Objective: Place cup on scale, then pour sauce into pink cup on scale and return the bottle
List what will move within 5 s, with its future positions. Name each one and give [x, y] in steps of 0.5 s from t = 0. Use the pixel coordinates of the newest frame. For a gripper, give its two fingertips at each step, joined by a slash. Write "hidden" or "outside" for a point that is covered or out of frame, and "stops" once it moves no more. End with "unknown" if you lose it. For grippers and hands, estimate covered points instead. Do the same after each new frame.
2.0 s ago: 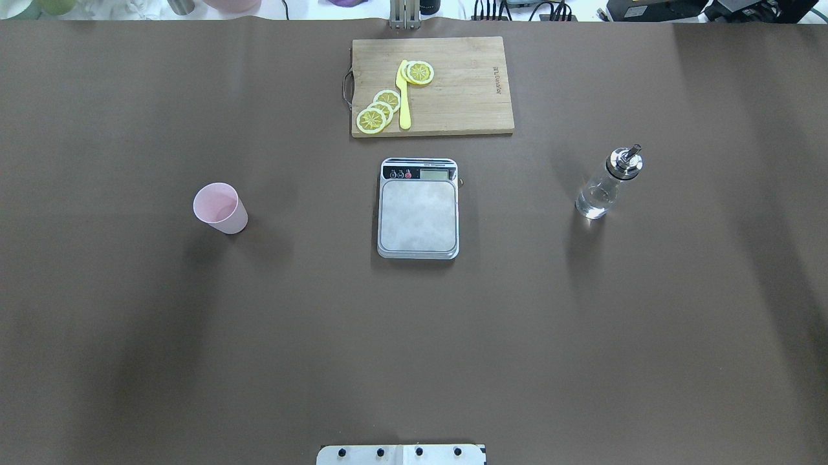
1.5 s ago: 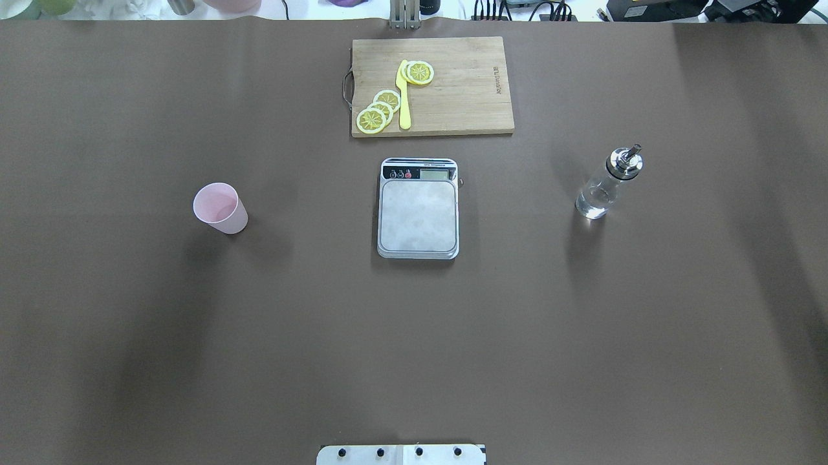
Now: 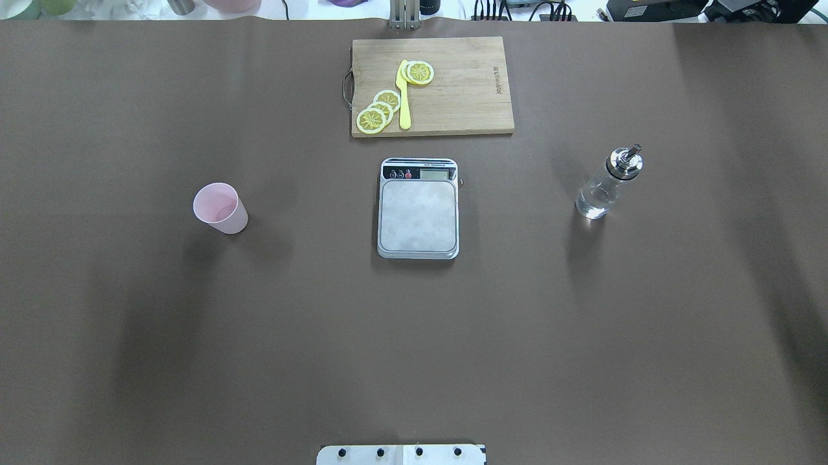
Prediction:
pink cup: [220, 208] [220, 208] [220, 208] [220, 208] [220, 208] [220, 208] [222, 208] [237, 196] [290, 183] [385, 191] [416, 192]
robot's left gripper: outside outside outside/[12, 148] [58, 172]/[103, 173] [140, 197]/[184, 194] [180, 202]/[209, 201] [200, 205]/[208, 205] [208, 200]/[209, 200] [265, 172]/[266, 172] [363, 184]/[364, 184] [396, 188]/[397, 187]
robot's right gripper: outside outside outside [803, 175]/outside [787, 181]/outside stops

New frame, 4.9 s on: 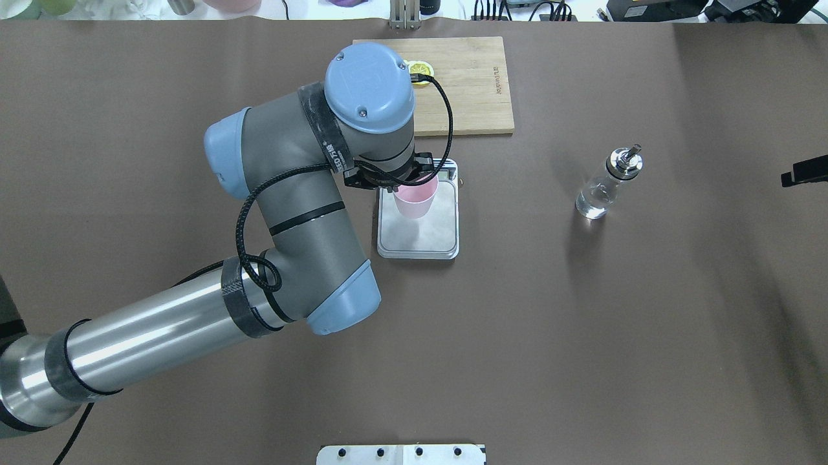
robot's left gripper: [394, 187]/[396, 186] [403, 192]/[405, 192] [405, 193]/[406, 192] [401, 193]/[409, 192] [382, 180]/[430, 176] [265, 133]/[317, 142] [61, 79]/[108, 106] outside outside stops
robot's right gripper: [785, 181]/outside [785, 181]/outside [785, 181]/outside [784, 180]/outside [782, 179]/outside [746, 174]/[793, 170] [678, 194]/[725, 187] [622, 214]/[671, 205] [602, 216]/[650, 206] [592, 221]/[634, 208] [576, 209]/[616, 196]

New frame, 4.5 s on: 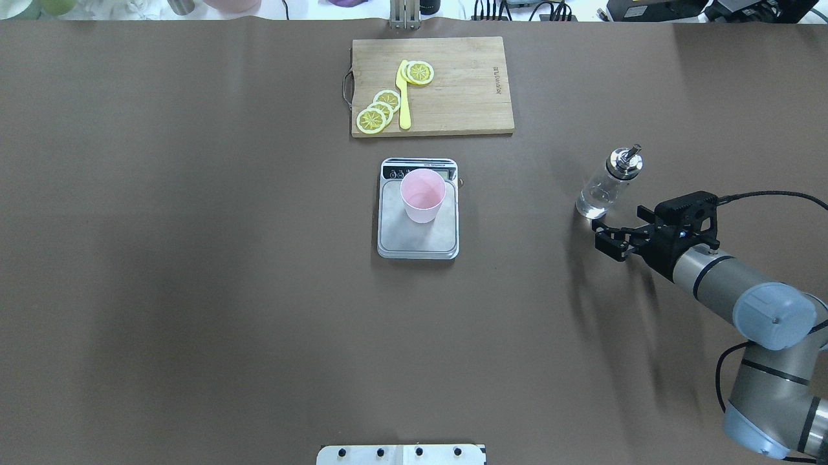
glass bottle with metal spout: [608, 183] [608, 183] [608, 183] [608, 183] [608, 183] [609, 183] [609, 181] [611, 178] [616, 173] [628, 160] [634, 151]
robot's right gripper: [592, 221]/[634, 208] [576, 209]/[616, 195] [584, 198]/[624, 184] [581, 196]/[621, 182] [577, 195]/[618, 182] [576, 191]/[609, 180] [579, 190]/[607, 180] [577, 186]/[605, 176] [583, 179]/[612, 170] [597, 166]/[627, 158] [607, 159]/[638, 151]

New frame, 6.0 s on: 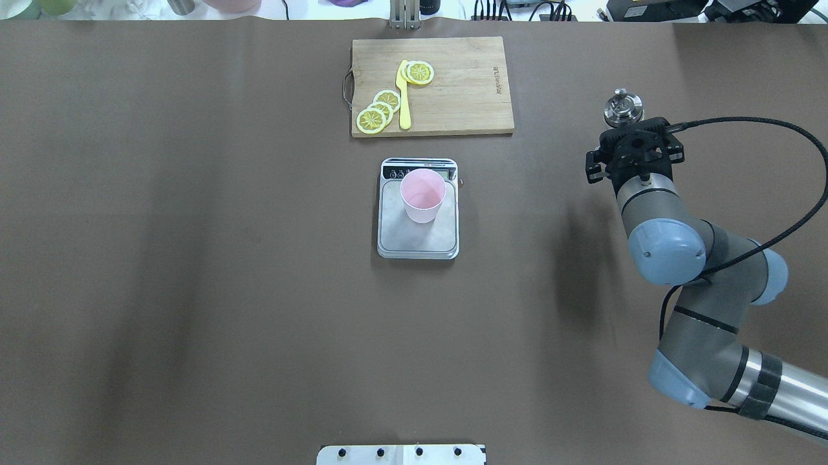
glass bottle with metal spout: [618, 134] [586, 145] [562, 156] [547, 168] [540, 169] [536, 172] [536, 174] [534, 179] [532, 180] [528, 181] [518, 181]
robot's right gripper: [603, 140]/[640, 130] [578, 148]/[614, 136] [558, 159]/[591, 147] [552, 172]/[583, 160] [549, 173]/[577, 159] [548, 175]/[572, 159] [550, 178]/[572, 161] [552, 182]/[572, 165] [558, 182]/[575, 164] [551, 183]/[566, 165] [543, 181]/[555, 163]

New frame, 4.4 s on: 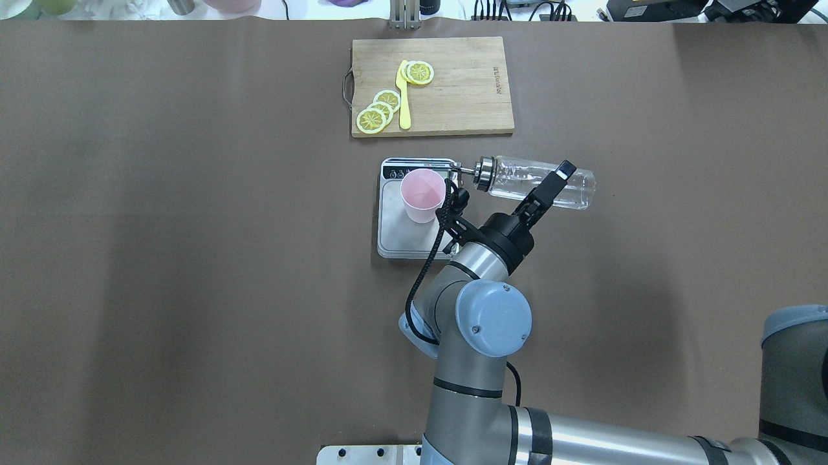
glass bottle with metal spout: [530, 181] [521, 181] [516, 181] [519, 181] [522, 182] [524, 182] [525, 182] [522, 179] [520, 173] [530, 158] [542, 140]
robot's right gripper: [554, 183]/[570, 165] [547, 182]/[560, 164] [542, 181]/[552, 163] [548, 181]/[558, 164] [552, 181]/[561, 164] [552, 182]/[562, 164] [554, 182]/[564, 166] [549, 179]/[563, 165] [541, 174]/[559, 161] [554, 168]/[581, 153] [548, 149]/[582, 135]

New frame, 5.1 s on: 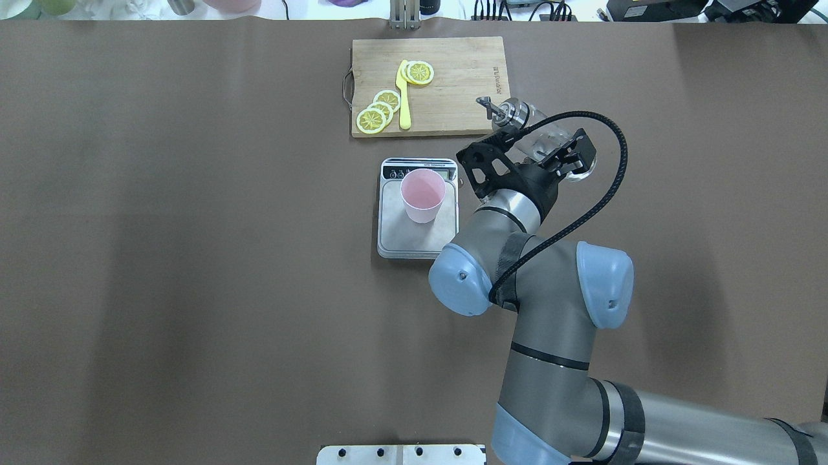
glass bottle with metal spout: [543, 138] [553, 125] [575, 122] [616, 130] [659, 136] [671, 148] [686, 158] [702, 167] [708, 173] stops
robot's right gripper: [546, 148]/[581, 134] [538, 143]/[578, 131] [554, 141]/[594, 131] [588, 145]/[627, 138] [624, 148]/[660, 144] [634, 157]/[665, 156] [648, 164]/[679, 163] [667, 172]/[698, 171] [674, 175]/[706, 174] stops

